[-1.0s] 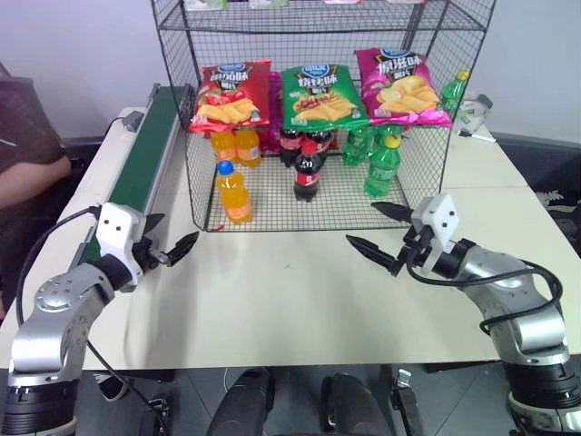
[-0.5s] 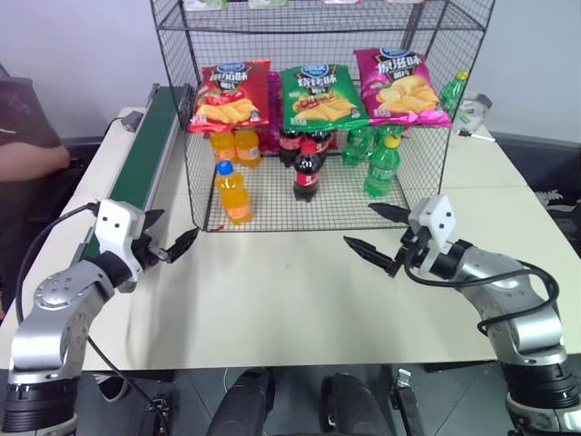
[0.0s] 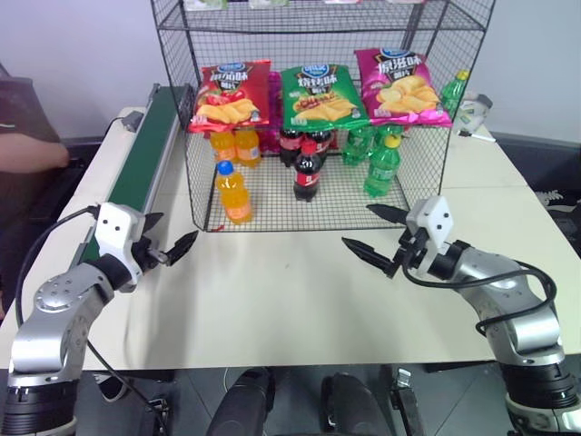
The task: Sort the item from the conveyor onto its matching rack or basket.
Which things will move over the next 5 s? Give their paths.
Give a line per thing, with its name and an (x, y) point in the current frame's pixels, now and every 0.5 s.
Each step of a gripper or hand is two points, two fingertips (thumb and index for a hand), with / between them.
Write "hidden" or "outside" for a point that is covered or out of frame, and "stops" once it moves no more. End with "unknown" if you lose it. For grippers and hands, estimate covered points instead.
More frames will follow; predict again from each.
orange soda bottle with blue cap: (233, 193) (233, 193) (233, 193) (164, 145) (116, 68) (141, 99) (129, 118) (118, 139) (104, 166) (94, 181) (94, 172)
left gripper: (164, 213)/(198, 231) (163, 214)/(197, 232) (163, 217)/(197, 233) (159, 209)/(195, 223) (102, 194)/(161, 200) (45, 202)/(123, 198) (39, 205)/(117, 202) (36, 205)/(115, 201) (38, 205)/(115, 201) (44, 193)/(114, 187) (53, 170)/(112, 164)
right gripper: (341, 238)/(366, 206) (338, 239)/(361, 207) (335, 243)/(360, 213) (329, 239)/(352, 207) (325, 233)/(349, 201) (300, 242)/(324, 207) (281, 260)/(303, 223) stops
human hand: outside (123, 154)/(147, 156) (219, 169)/(241, 168) (124, 106)/(157, 100) (86, 38)/(107, 36) (110, 71)/(140, 65) (32, 89)/(53, 84) outside outside outside outside

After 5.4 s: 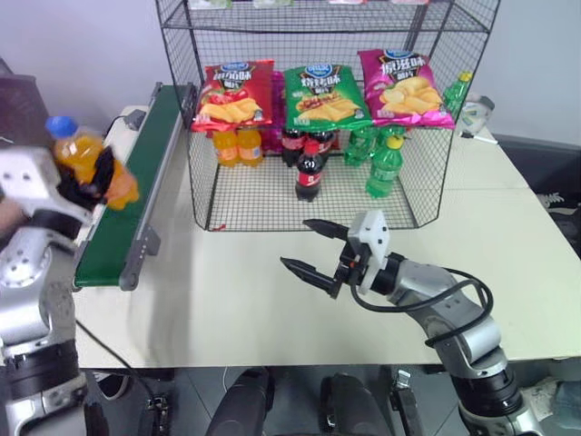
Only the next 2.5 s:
orange soda bottle with blue cap: (94, 164) (204, 181) (233, 188) stops
left gripper: (60, 153)/(110, 146) (182, 168)/(219, 169) (214, 173)/(245, 174) (207, 169)/(247, 169) (195, 167)/(237, 173) (186, 174)/(223, 186)
right gripper: (280, 258)/(302, 222) (304, 242)/(328, 208) (312, 238)/(337, 206) stops

